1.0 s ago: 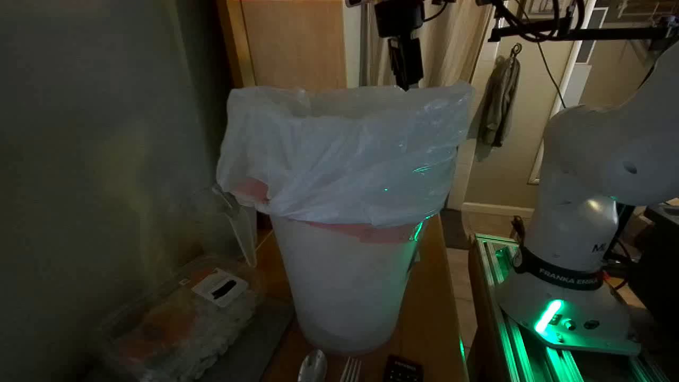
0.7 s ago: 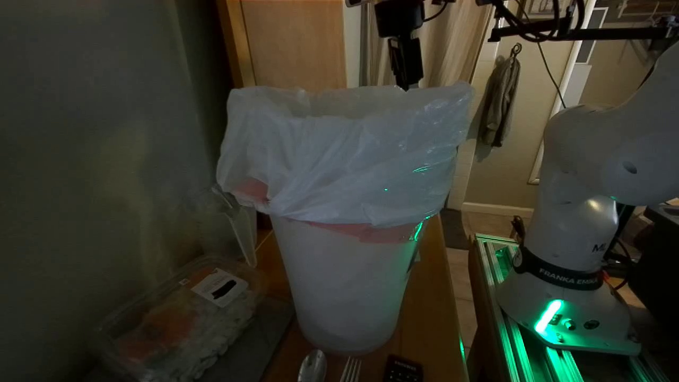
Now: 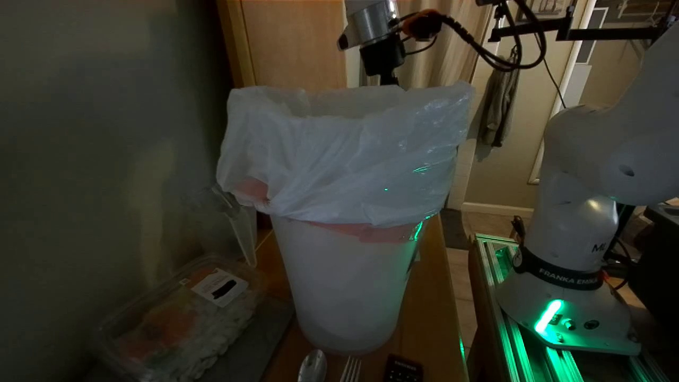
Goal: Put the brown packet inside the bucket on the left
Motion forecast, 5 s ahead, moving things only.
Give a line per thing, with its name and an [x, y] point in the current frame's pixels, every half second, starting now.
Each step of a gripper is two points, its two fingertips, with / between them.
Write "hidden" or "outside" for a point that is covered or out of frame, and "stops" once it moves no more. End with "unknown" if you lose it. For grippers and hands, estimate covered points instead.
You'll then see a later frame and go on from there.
gripper: [399, 120]/[400, 132] [382, 149]/[374, 163] [381, 148]/[374, 163] [381, 151]/[371, 165] [361, 176]/[342, 190] [360, 183]/[339, 197] [362, 185]/[341, 200] [363, 192]/[340, 205] [365, 201]/[346, 212] [362, 207]/[355, 211] [361, 206]/[361, 207]

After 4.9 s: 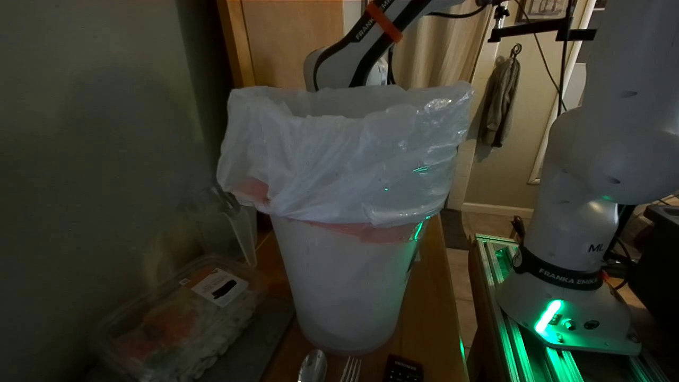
brown snack packet: hidden hidden hidden hidden hidden [328, 64] [311, 57] [305, 39] [321, 65] hidden hidden
gripper: [361, 207]/[360, 208] [363, 191]/[362, 191] [365, 143]/[365, 143] [364, 109]/[364, 109] [357, 67]/[356, 67] [337, 67]/[337, 67] [327, 59]/[327, 59] [321, 36]/[321, 37] [337, 62]/[338, 62] [335, 94]/[345, 95] [336, 65]/[363, 60]

